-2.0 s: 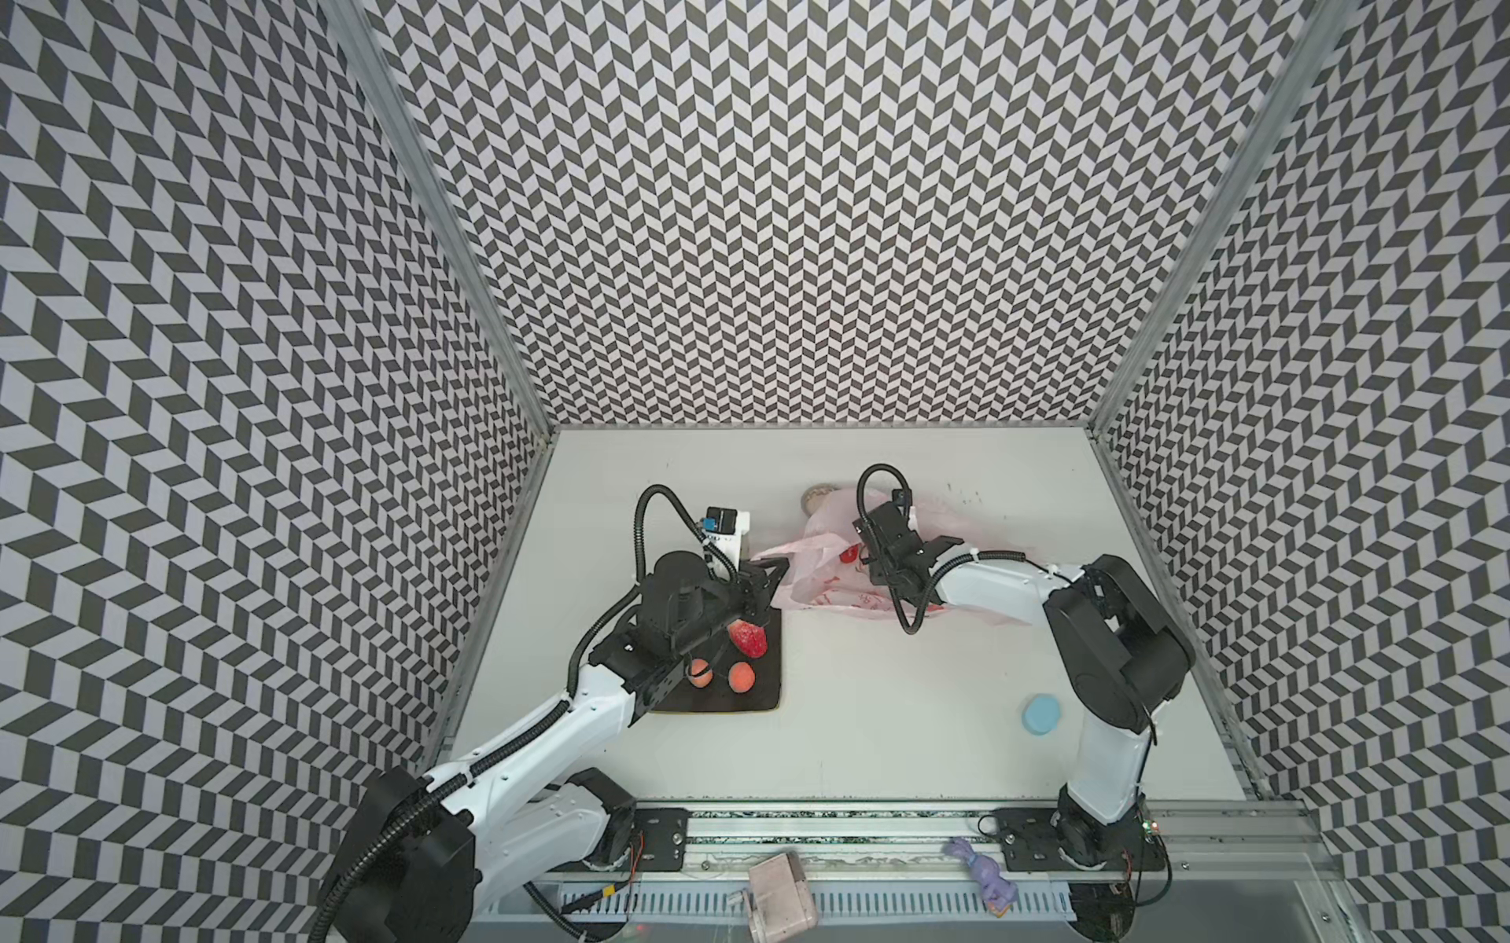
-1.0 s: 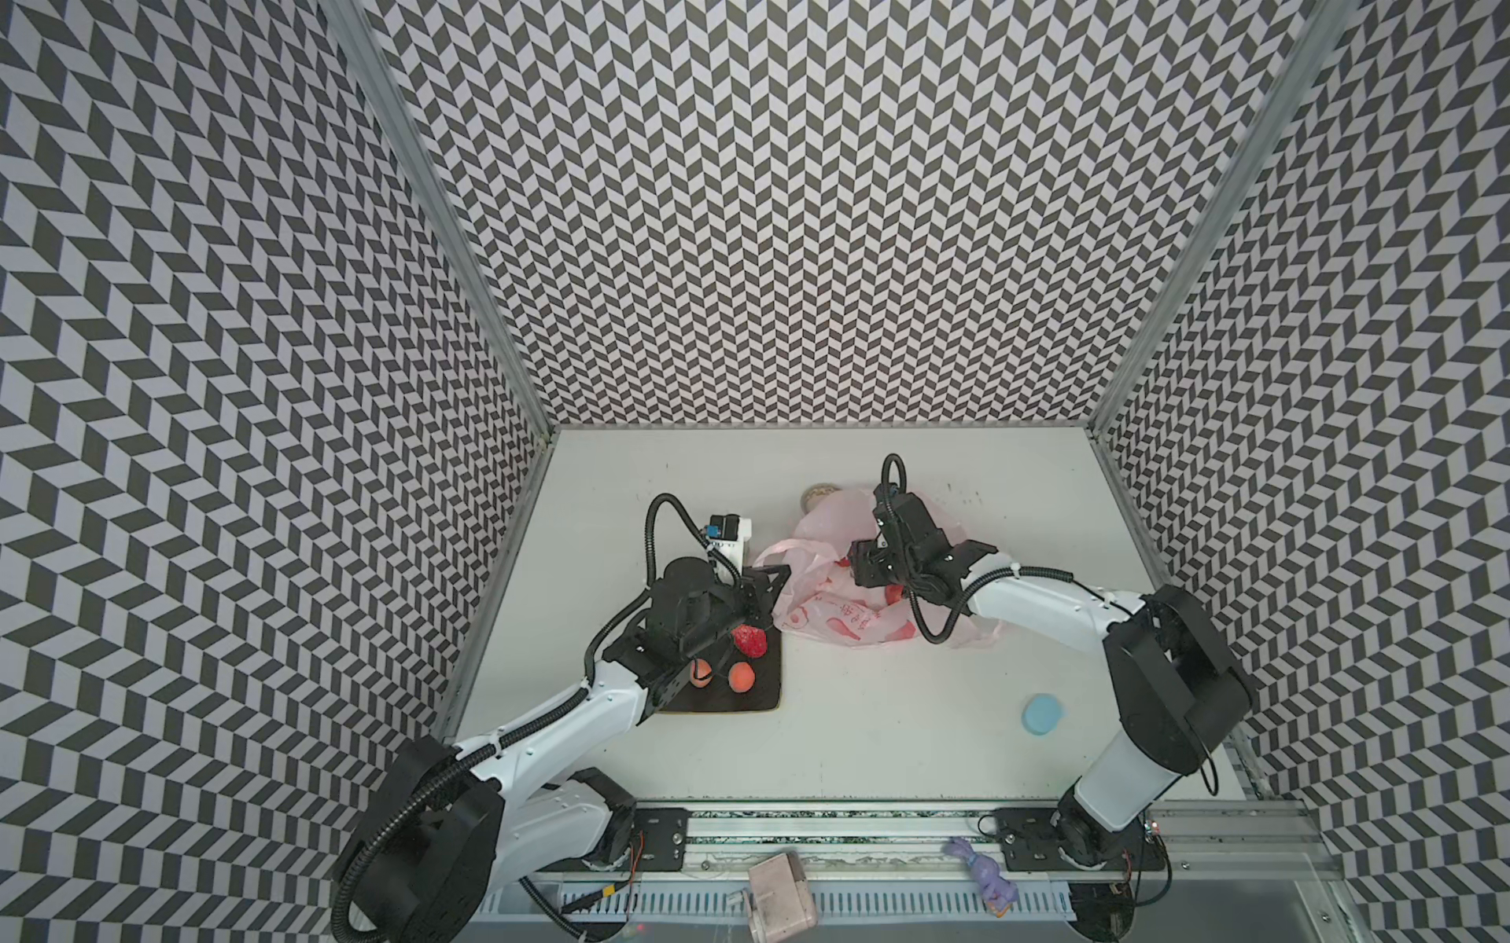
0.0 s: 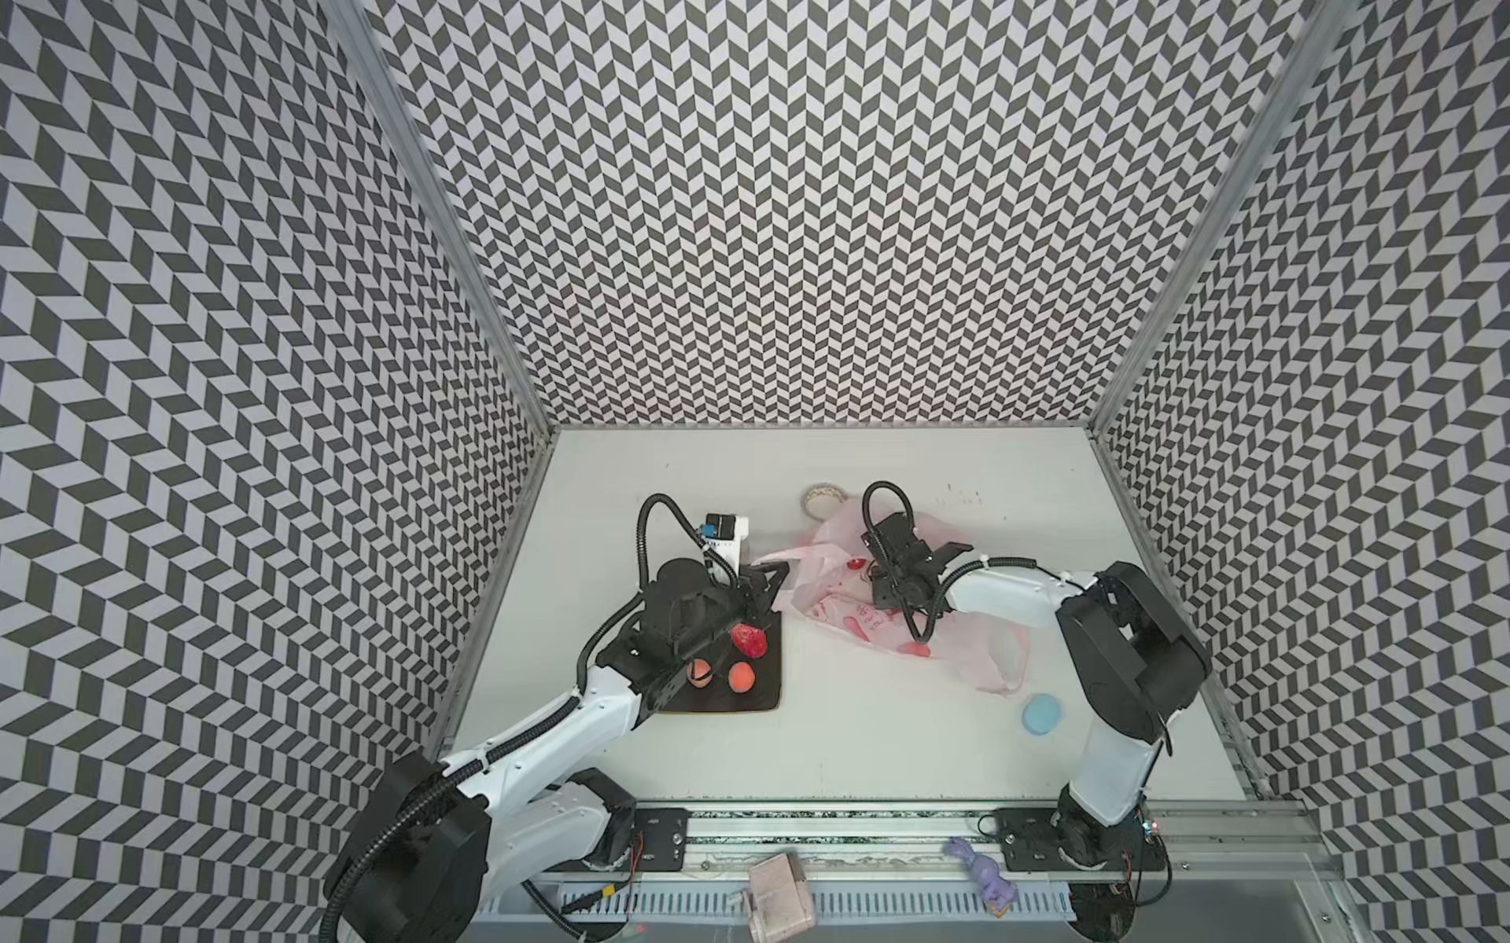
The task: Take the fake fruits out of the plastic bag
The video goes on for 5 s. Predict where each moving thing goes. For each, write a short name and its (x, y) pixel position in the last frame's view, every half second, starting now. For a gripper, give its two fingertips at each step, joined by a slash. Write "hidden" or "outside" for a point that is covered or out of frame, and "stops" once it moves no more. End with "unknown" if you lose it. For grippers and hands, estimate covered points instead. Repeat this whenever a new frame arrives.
pink plastic bag: (906, 596) (914, 603) (914, 607) (909, 599) (895, 579) (892, 579) (897, 585) (899, 586) (890, 579) (876, 567) (877, 570)
left gripper: (788, 563)/(790, 568) (788, 563)/(790, 568) (789, 564)/(791, 569) (793, 566)/(796, 571) (795, 567)/(797, 572) (795, 567)/(797, 572) (794, 563)/(796, 568) (793, 561)/(795, 566) (790, 557)/(792, 562) (784, 543)/(786, 548) (784, 529)/(786, 534)

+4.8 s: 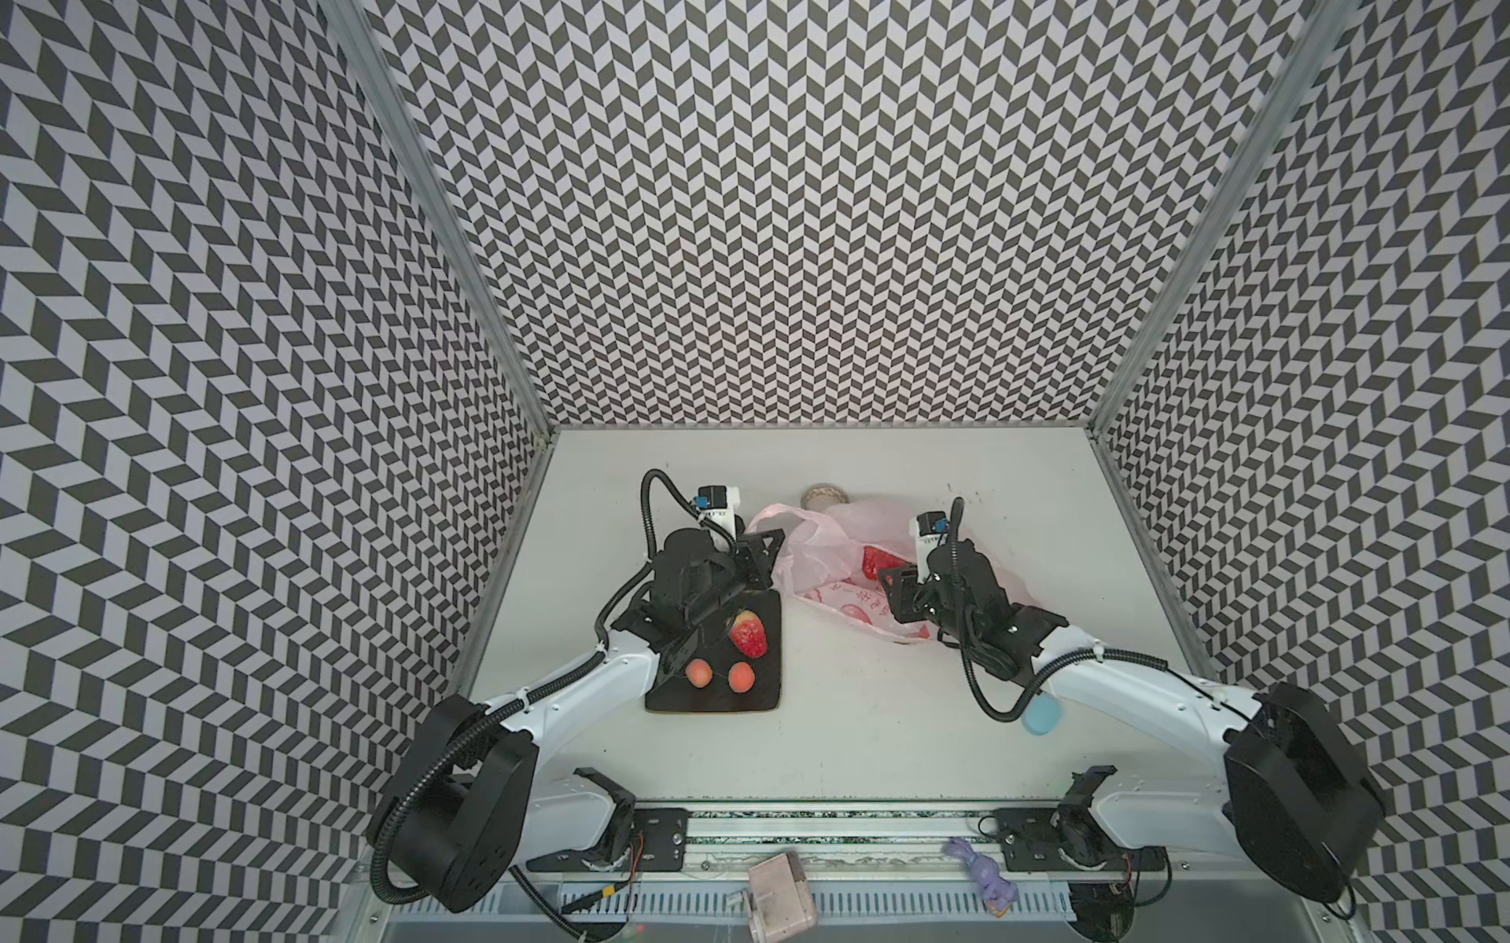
pink plastic bag: (880, 566) (873, 575) (870, 580) (888, 615) (908, 637) (908, 637) (908, 637) (914, 629) stops
red strawberry with green leaves: (882, 563) (885, 573) (880, 551) (893, 514) (910, 491) (912, 494) (885, 489) (722, 597) (676, 621) stops
left gripper: (781, 530)/(783, 535) (788, 528)/(790, 533) (798, 535)/(800, 540) (801, 549)/(803, 554) (801, 556)/(810, 565) (794, 547)/(808, 555) (685, 512)/(740, 515) (588, 478)/(610, 484) (527, 485)/(539, 492) (529, 477)/(541, 482) (544, 463)/(556, 465)
right gripper: (885, 582)/(897, 561) (873, 587)/(899, 568) (868, 565)/(896, 546) (881, 527)/(910, 515) (897, 504)/(927, 496) (900, 508)/(929, 497) (872, 501)/(904, 486) (715, 613)/(733, 585) (668, 637)/(682, 609) (667, 630)/(689, 605) (670, 622)/(701, 602)

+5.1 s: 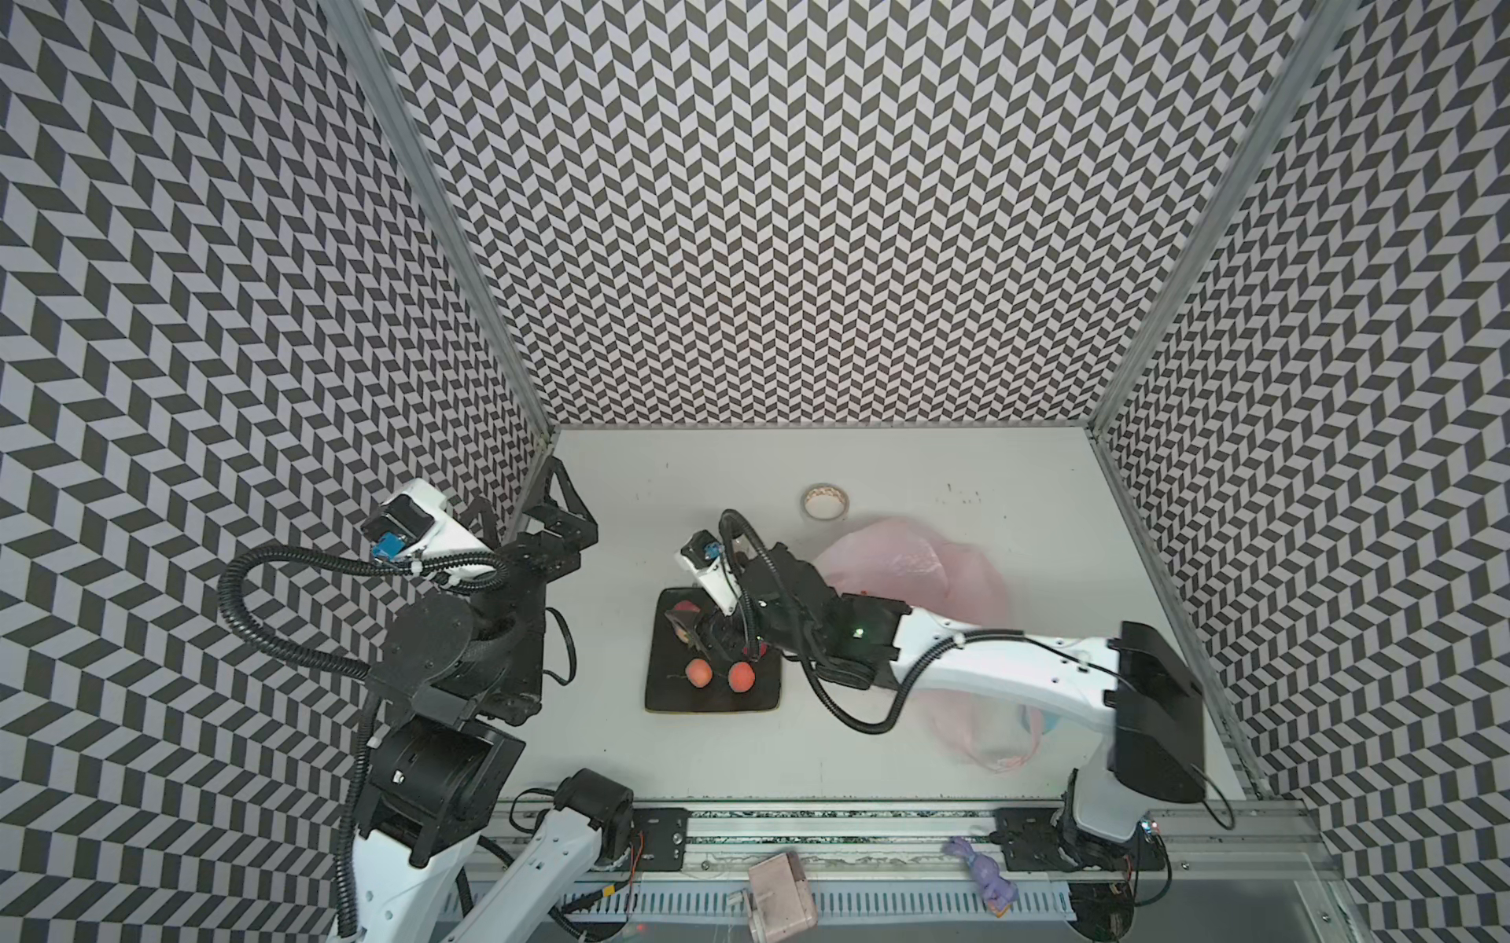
pink plastic bag: (915, 627) (915, 628) (913, 629) (913, 630) (914, 631) (915, 632) (915, 627) (917, 625) (919, 616) (917, 602) (911, 585)
left gripper: (547, 460)/(559, 462) (555, 471)/(622, 454) (732, 494)/(782, 526) (818, 554)/(833, 608) (815, 545)/(833, 582) (812, 535)/(833, 556) (820, 550)/(829, 561) (825, 558)/(830, 565) (829, 563)/(833, 569) (836, 569)/(839, 575) (848, 575)/(851, 582)
right gripper: (670, 620)/(703, 601) (789, 573)/(817, 572) (888, 610)/(906, 603) (888, 635)/(907, 625) (879, 626)/(901, 616) (871, 618)/(894, 606) (882, 581)/(889, 557) (890, 573)/(890, 543) (889, 587)/(890, 557) (880, 579)/(885, 552) (868, 562)/(878, 542)

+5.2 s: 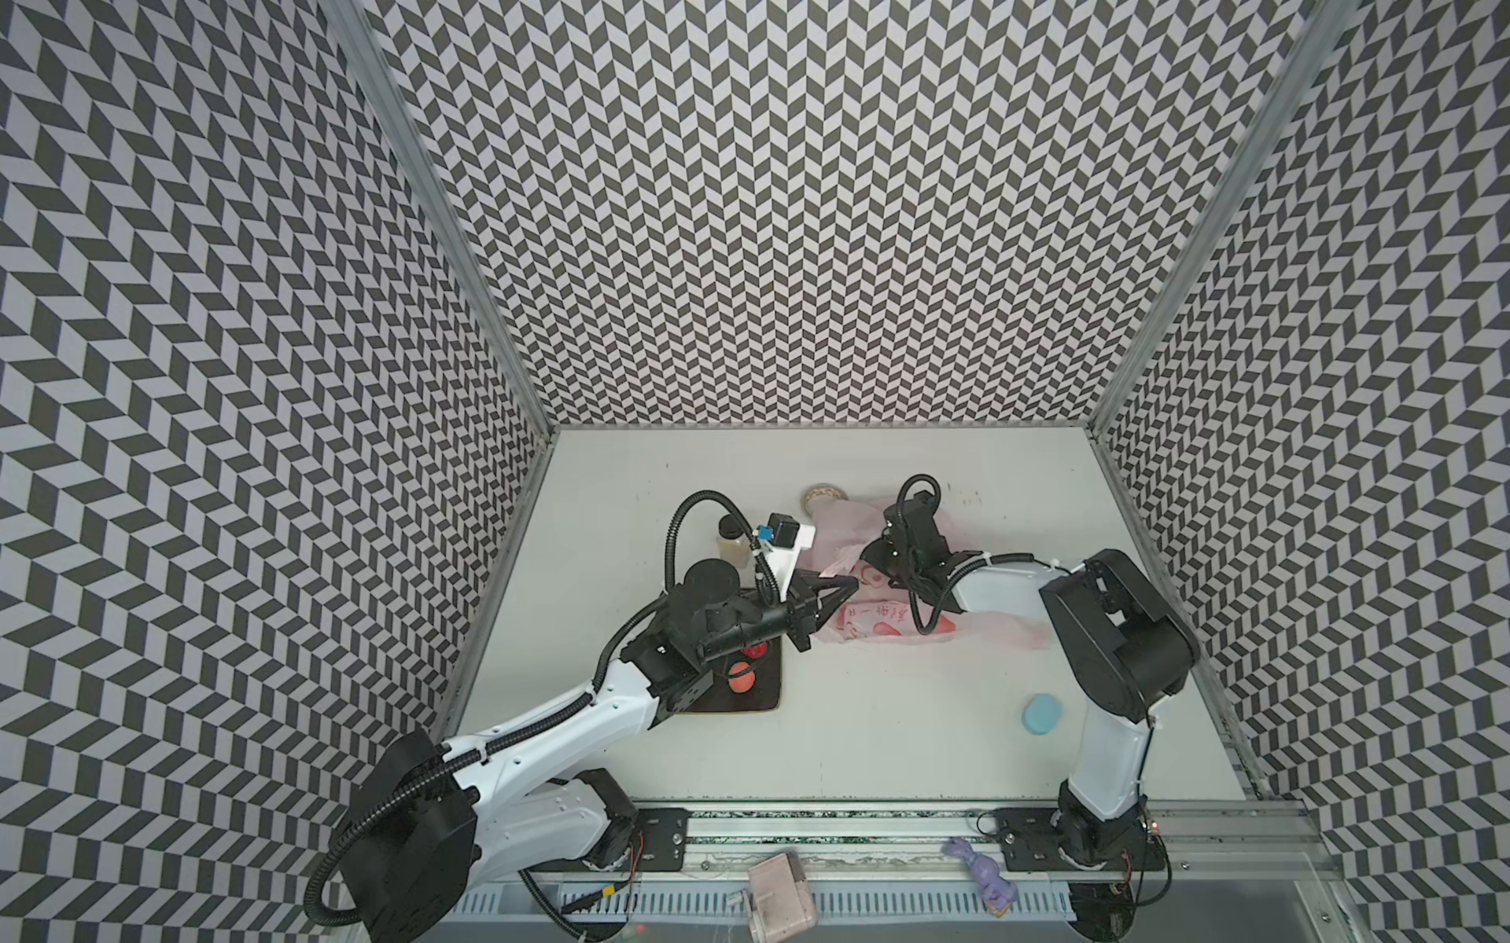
red-yellow strawberry: hidden hidden hidden hidden (893, 576) (861, 604) (785, 651) (743, 646) (729, 644) stops
left gripper: (854, 578)/(856, 585) (861, 578)/(861, 585) (840, 568)/(842, 573) (827, 555)/(830, 562) (810, 541)/(813, 548) (790, 525)/(792, 531) (778, 514)/(780, 519) stops
right gripper: (864, 559)/(875, 540) (854, 552)/(868, 535) (878, 573)/(875, 552) (890, 586)/(890, 561) (892, 590)/(902, 566) (858, 621)/(876, 595) (787, 673)/(802, 638) (747, 669)/(756, 632) (732, 665)/(739, 627) (746, 657)/(764, 625) (809, 619)/(827, 602)

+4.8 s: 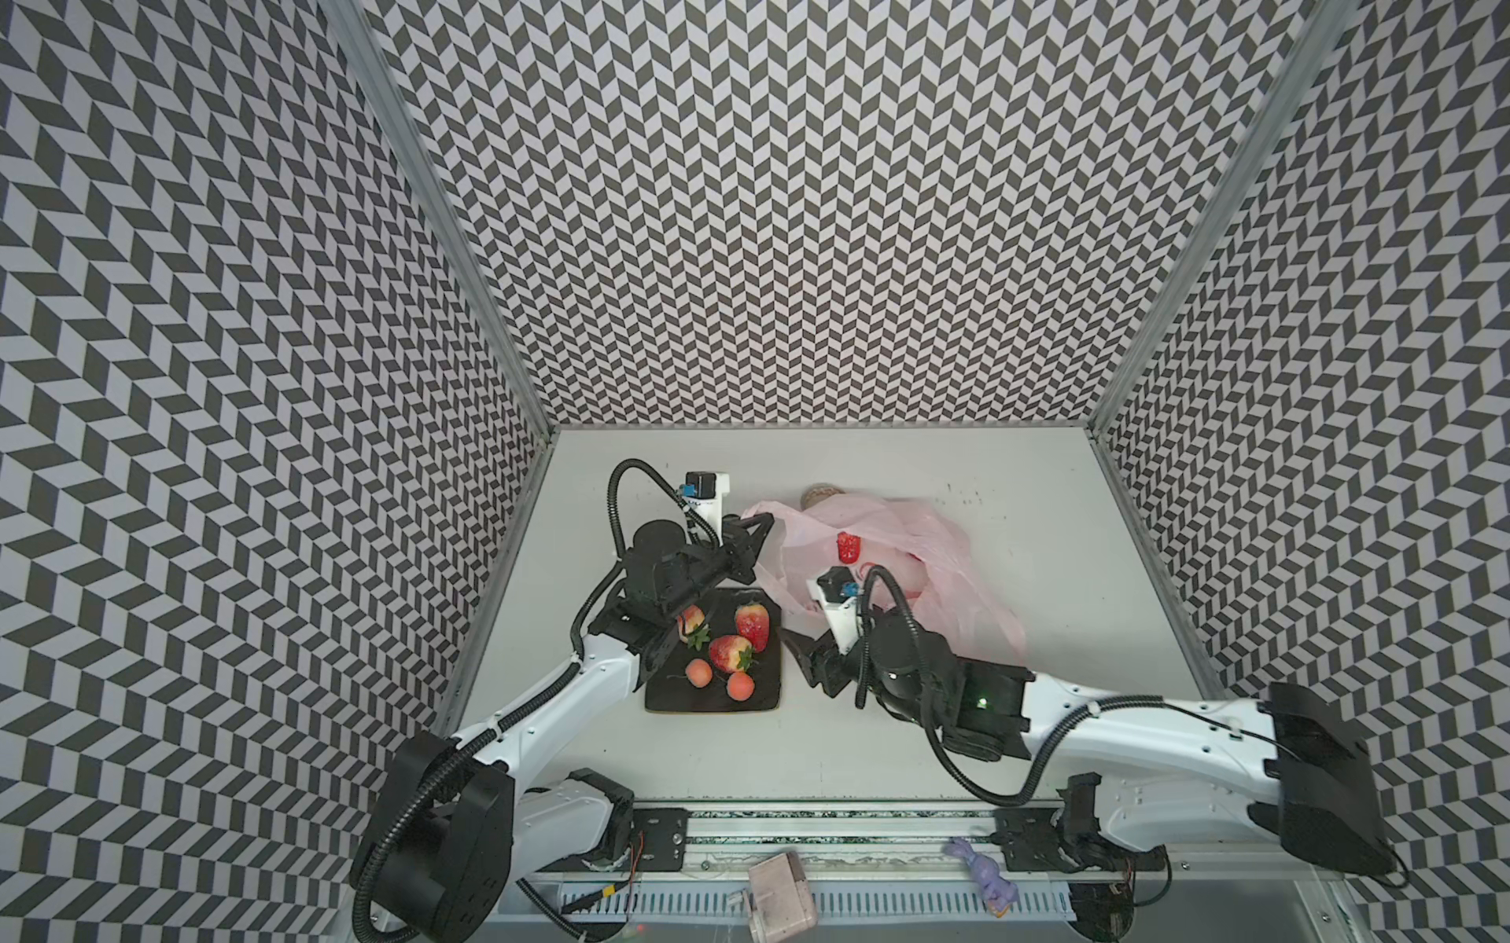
pink plastic bag: (890, 571) (878, 571) (892, 582) (899, 573) (896, 565) (894, 564) (884, 568) (860, 580) (848, 609) (884, 596) (909, 582)
red-orange strawberry: hidden hidden hidden hidden hidden hidden hidden (869, 566) (860, 610) (928, 576) (909, 625)
left gripper: (771, 514)/(774, 519) (776, 516)/(779, 521) (797, 528)/(800, 535) (821, 542)/(826, 549) (830, 553)/(832, 559) (809, 548)/(811, 554) (798, 544)/(800, 550) (792, 534)/(794, 540) (793, 523)/(796, 530) (829, 536)/(834, 543) (837, 516)/(842, 521)
right gripper: (781, 632)/(809, 620) (864, 594)/(861, 566) (840, 585)/(840, 554) (828, 563)/(838, 542) (829, 551)/(841, 533) (846, 562)/(853, 538) (865, 566)/(868, 540) (857, 574)/(867, 552) (842, 612)/(870, 595) (921, 594)/(916, 562) (892, 624)/(918, 611)

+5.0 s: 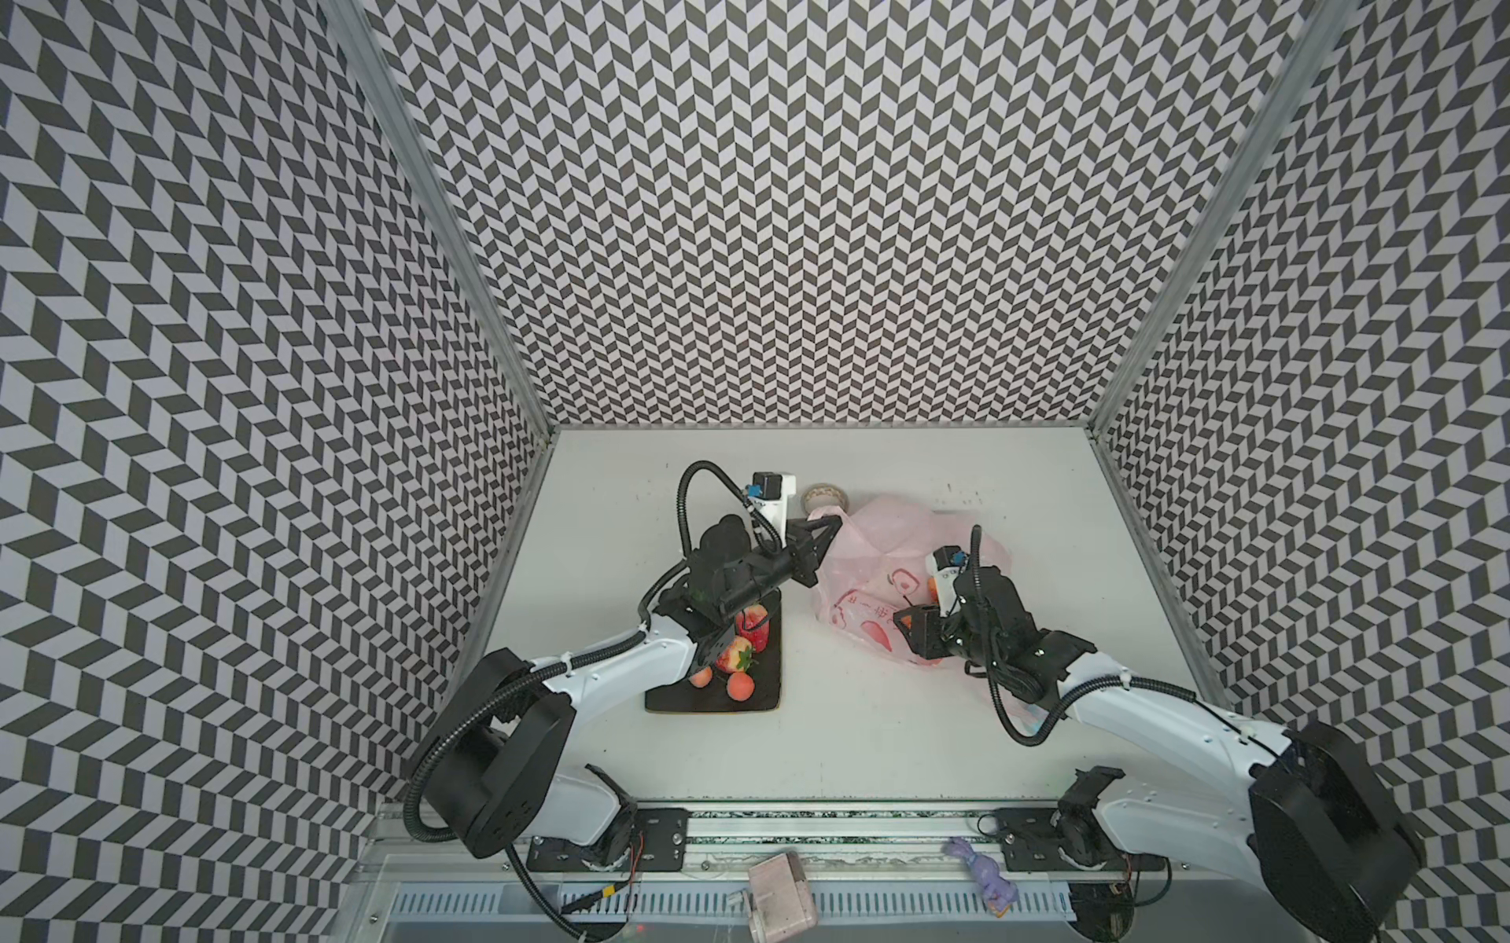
red-orange strawberry: (913, 622) (849, 662) (803, 654) (757, 646) (753, 653) stops
right gripper: (897, 620)/(922, 608) (828, 674)/(852, 644) (788, 668)/(808, 638) (748, 662)/(764, 632) (739, 664)/(760, 636) (746, 667)/(771, 646) (807, 627)/(842, 606) (878, 592)/(901, 582) (883, 596)/(901, 581) (892, 585)/(899, 559) (897, 587)/(904, 563)

